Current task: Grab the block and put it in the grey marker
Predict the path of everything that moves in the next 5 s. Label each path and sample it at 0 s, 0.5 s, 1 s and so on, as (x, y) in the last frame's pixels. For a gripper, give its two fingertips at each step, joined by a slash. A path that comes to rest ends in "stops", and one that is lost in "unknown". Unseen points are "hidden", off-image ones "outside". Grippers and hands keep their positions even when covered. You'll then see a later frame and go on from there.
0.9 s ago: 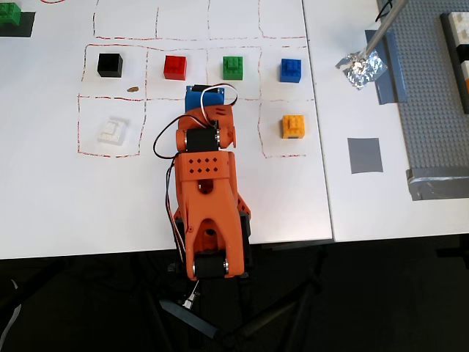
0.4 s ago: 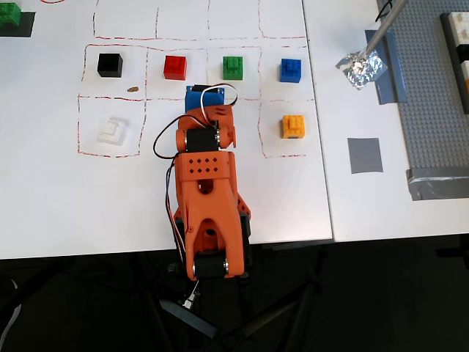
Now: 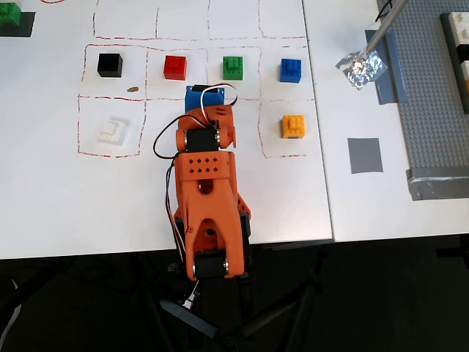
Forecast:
gripper: (206, 92)/(206, 92) (195, 92)/(195, 92) (152, 88)/(152, 88) (107, 112)/(107, 112) (110, 129)/(121, 132) (114, 135)/(145, 142) (122, 142)/(155, 149) (125, 146)/(149, 150) (119, 140)/(137, 144) (156, 101)/(171, 115) (251, 116)/(261, 134)

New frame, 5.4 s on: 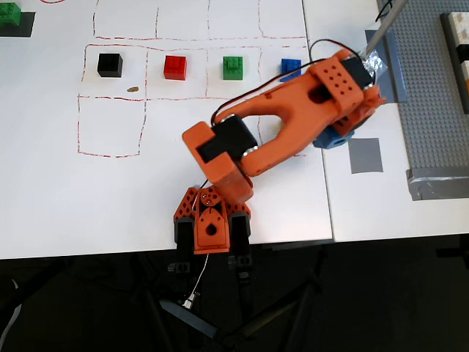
gripper: (305, 138)/(311, 157) (357, 148)/(361, 167) (360, 164)/(363, 183) (359, 165)/(363, 188) (360, 157)/(367, 193) (369, 143)/(369, 145) (286, 124)/(286, 124) (220, 92)/(220, 92) (204, 98)/(204, 98) (203, 89)/(203, 89) (203, 89)/(203, 89)

